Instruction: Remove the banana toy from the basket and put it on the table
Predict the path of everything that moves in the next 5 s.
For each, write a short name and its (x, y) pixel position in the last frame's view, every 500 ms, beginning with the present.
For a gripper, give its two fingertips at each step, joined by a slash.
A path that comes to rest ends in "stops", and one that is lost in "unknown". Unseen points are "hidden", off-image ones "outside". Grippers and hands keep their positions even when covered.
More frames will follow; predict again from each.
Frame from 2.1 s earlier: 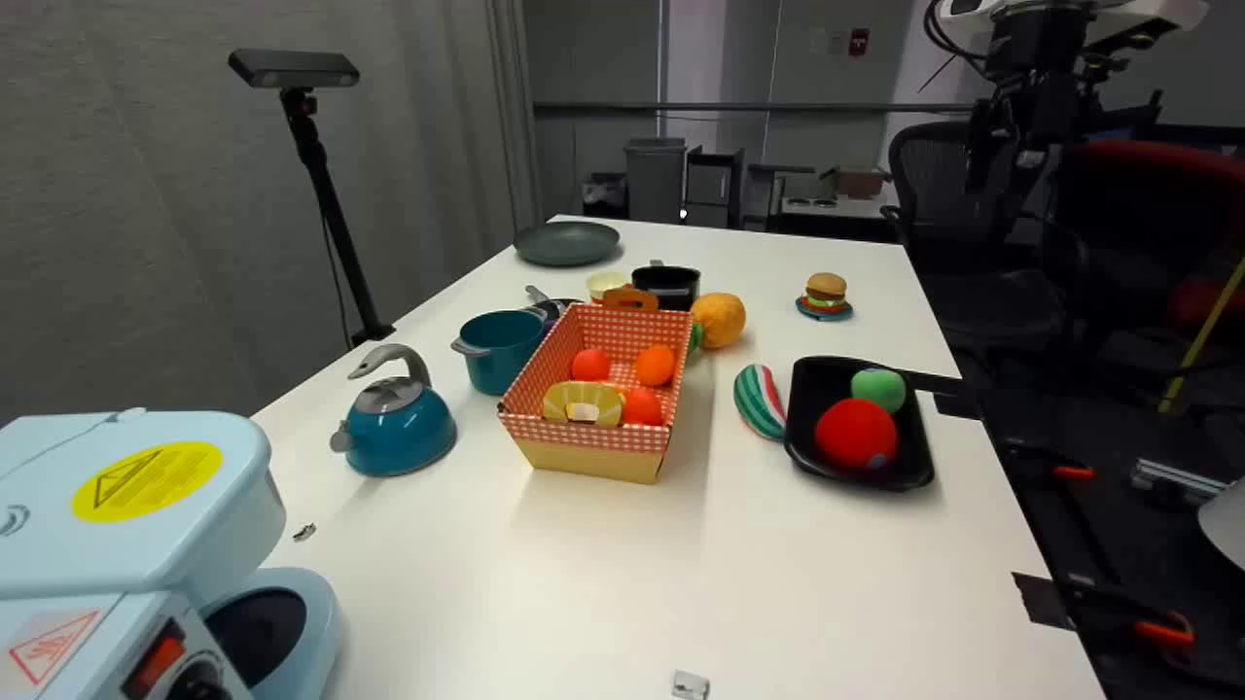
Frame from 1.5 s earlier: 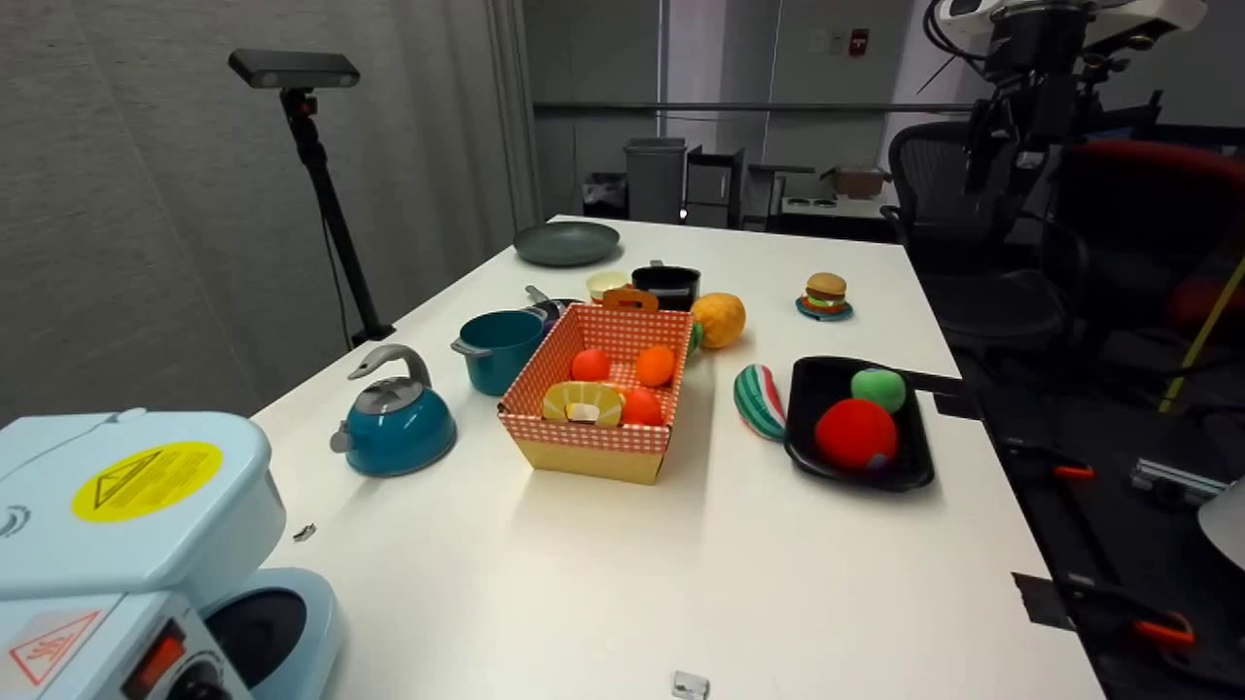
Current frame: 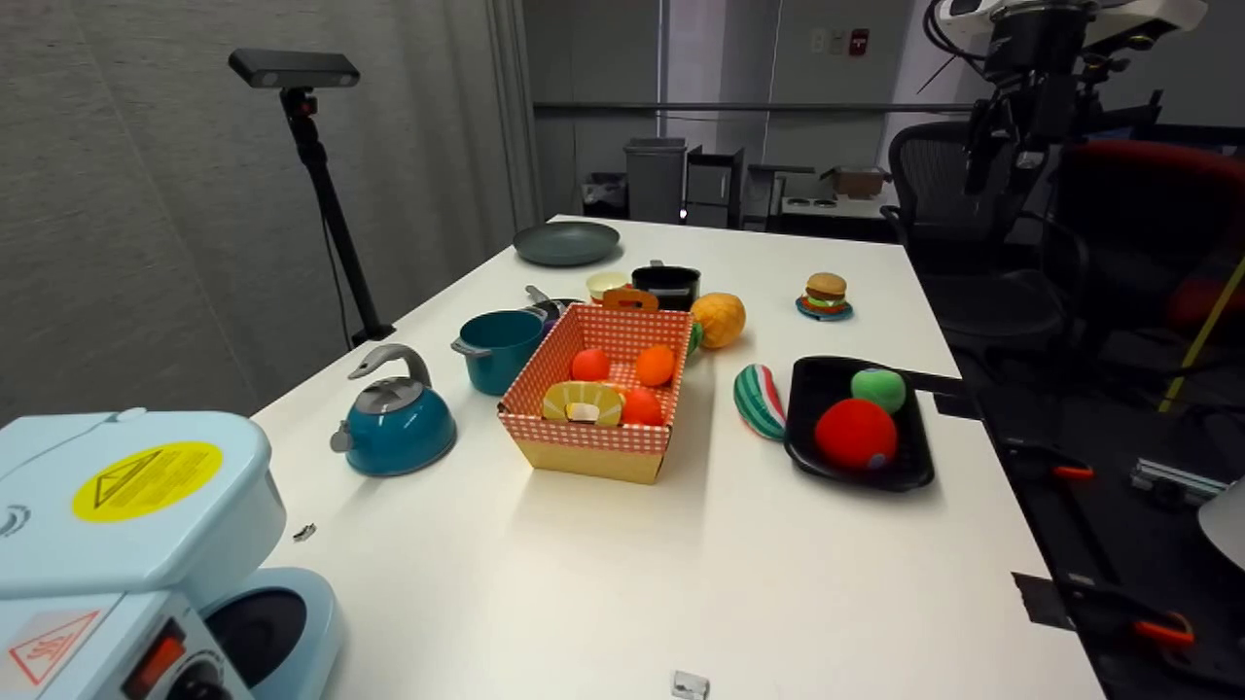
gripper: (974, 193)/(1012, 195) (974, 193)/(1012, 195) (974, 193)/(1012, 195) (974, 193)/(1012, 195) (972, 193)/(1009, 195) (962, 215)/(999, 221) (916, 257)/(951, 273) (859, 295)/(895, 320) (807, 308)/(846, 338) (762, 314)/(806, 344) (725, 309)/(768, 331)

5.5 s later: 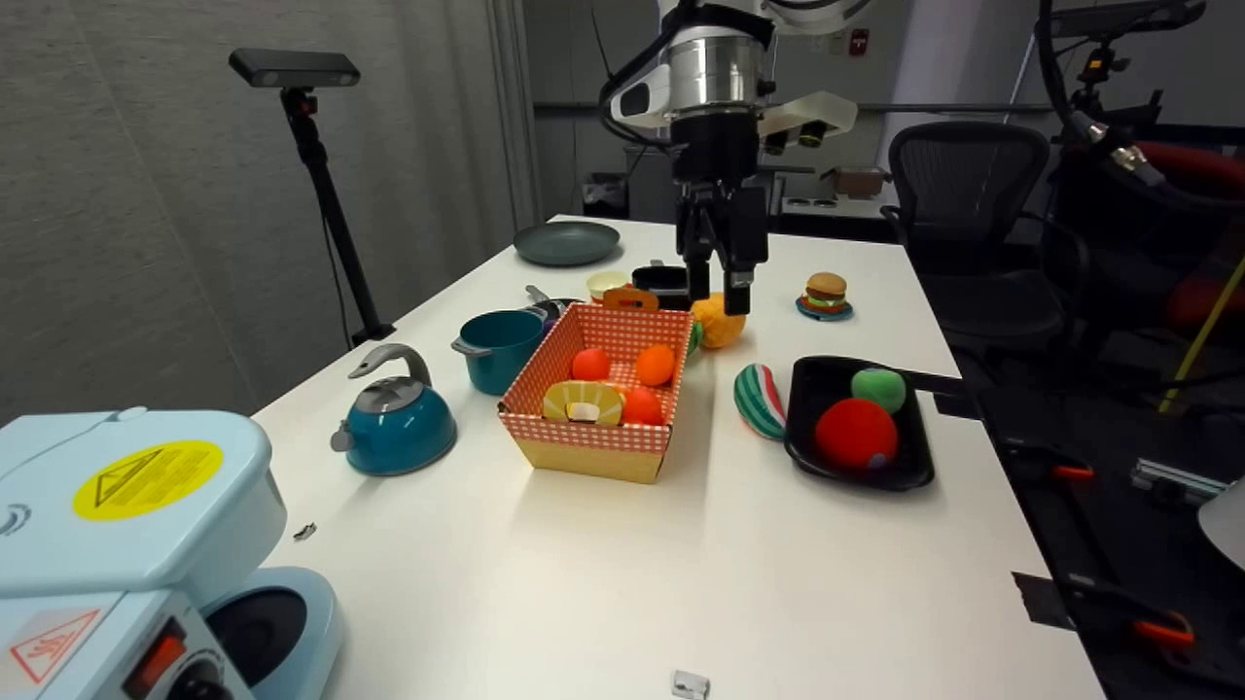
gripper: (701, 299)/(736, 314) (690, 303)/(714, 312) (681, 299)/(703, 307) (685, 306)/(707, 314) (659, 303)/(675, 316) (629, 335)/(638, 357) (610, 371)/(620, 398) (572, 377)/(580, 406) (558, 376)/(564, 406) (562, 381)/(568, 411) (566, 391)/(570, 412)

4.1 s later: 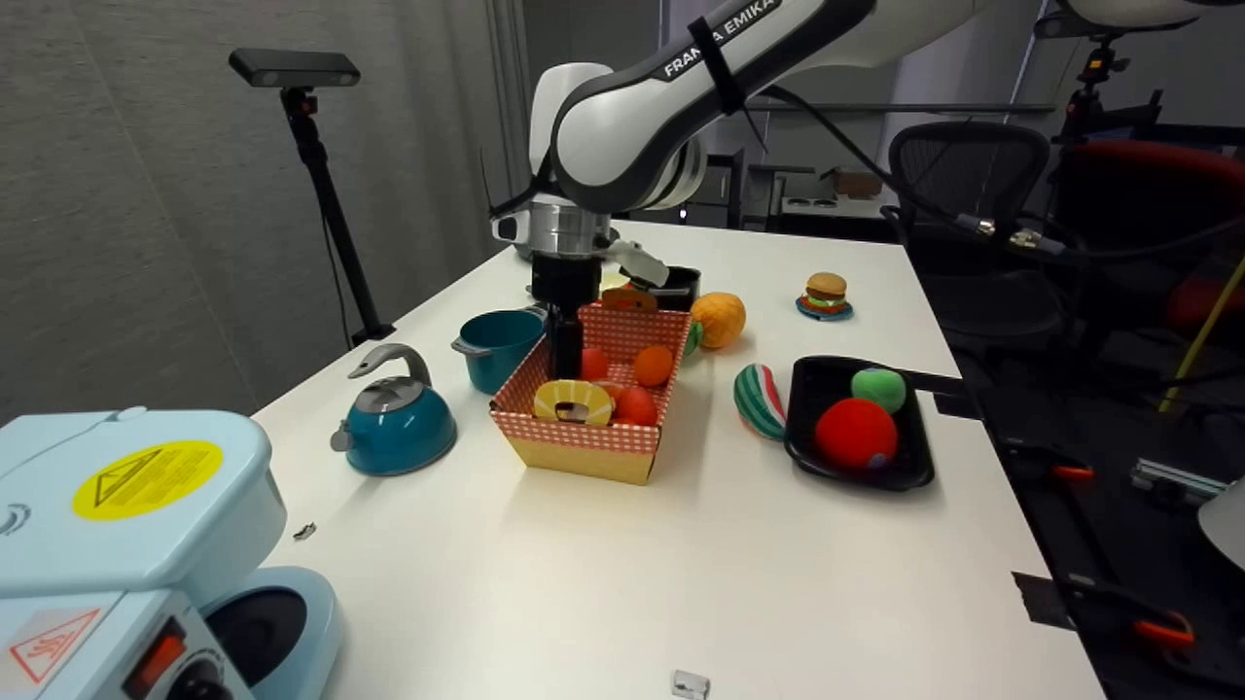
yellow plush banana: (574, 412) (574, 411) (574, 411) (574, 394) (576, 347) (577, 300) (586, 249) (602, 196) (618, 143) (640, 137) (663, 148)
gripper: (559, 378)/(565, 407) (563, 381)/(569, 411) (567, 393)/(569, 410) (568, 397)/(568, 399) (556, 358)/(556, 360) (563, 291)/(564, 292) (566, 200)/(566, 200) (595, 109)/(595, 109) (617, 95)/(616, 95) (636, 125)/(635, 126) (663, 123)/(662, 123)

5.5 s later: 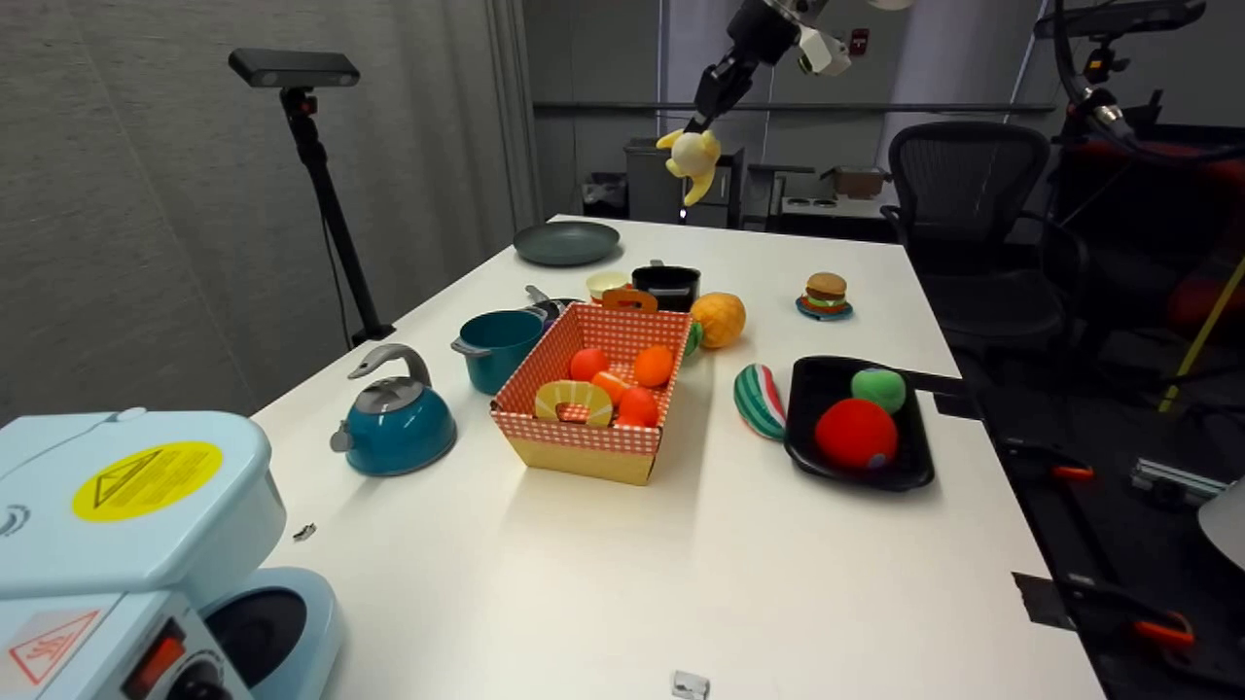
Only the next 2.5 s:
yellow plush banana: (691, 159) (700, 158) (706, 160) (709, 225) (764, 287) (786, 297)
gripper: (692, 137)/(691, 137) (703, 133)/(701, 134) (709, 136)/(707, 136) (716, 141)/(702, 142) (726, 140)/(699, 142) (726, 141)/(699, 144)

